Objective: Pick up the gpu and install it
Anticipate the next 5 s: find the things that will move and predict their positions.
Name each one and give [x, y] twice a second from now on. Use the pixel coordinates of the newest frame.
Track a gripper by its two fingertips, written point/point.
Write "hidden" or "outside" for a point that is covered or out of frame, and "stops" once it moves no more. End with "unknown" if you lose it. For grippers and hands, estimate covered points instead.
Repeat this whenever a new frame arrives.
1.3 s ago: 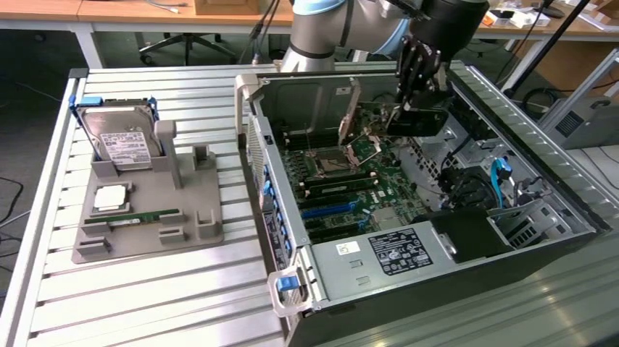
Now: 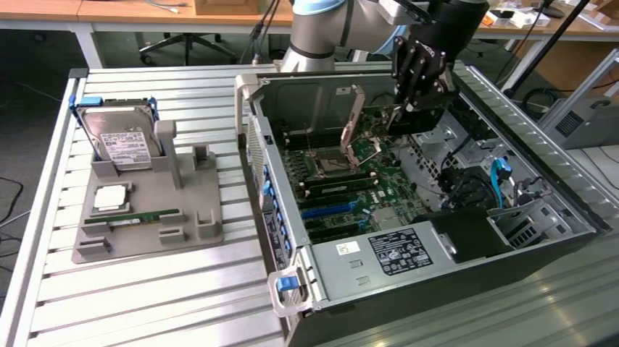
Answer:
graphics card with metal bracket: [393, 118] [393, 120] [393, 122] [393, 124] [394, 126] [394, 130] [394, 134] [393, 138] [390, 141] [387, 146] [385, 149]
black robot gripper: [404, 114]/[402, 107] [405, 116]/[403, 109] [405, 118]/[403, 111] [405, 120]/[403, 113] [405, 122]/[403, 116] [406, 126]/[404, 119] [406, 130]/[404, 123] [405, 134]/[403, 127] [402, 138]/[400, 131] [399, 143]/[397, 136] [397, 146]/[395, 139]

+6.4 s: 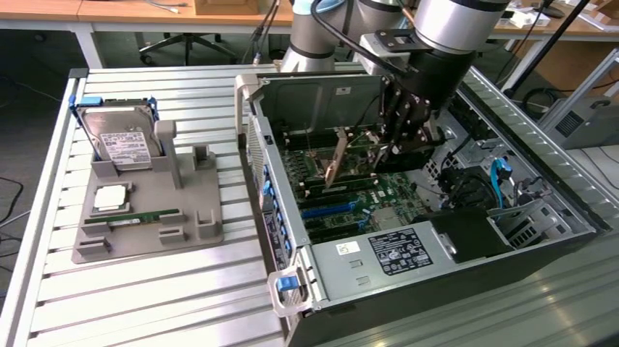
graphics card with metal bracket: [379, 157] [377, 160] [374, 162] [369, 166] [366, 169] [357, 175] [352, 179] [347, 182] [345, 184] [342, 185] [340, 187]
black robot gripper: [390, 154]/[388, 147] [387, 157]/[385, 150] [384, 159]/[382, 153] [380, 163]/[378, 156] [376, 167]/[374, 160] [366, 174]/[364, 167] [359, 179]/[357, 172] [354, 183]/[352, 176] [351, 185]/[349, 178] [349, 186]/[347, 180] [347, 188]/[345, 181]

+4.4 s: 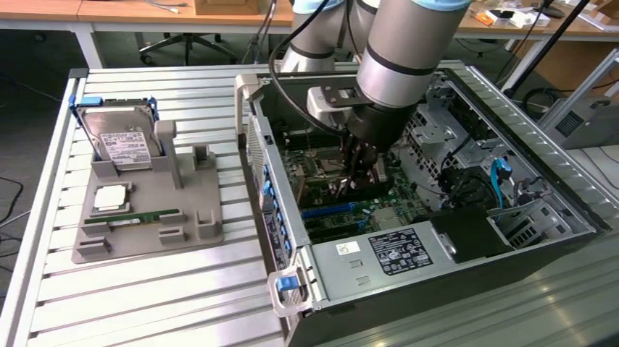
graphics card with metal bracket: [342, 185] [340, 187] [338, 190] [334, 193] [332, 195] [331, 195] [330, 195] stops
black robot gripper: [349, 186]/[347, 179] [347, 187]/[345, 181] [344, 191]/[342, 184] [340, 194]/[339, 187] [337, 196]/[335, 189] [337, 196]/[335, 189] [336, 196]/[334, 190] stops

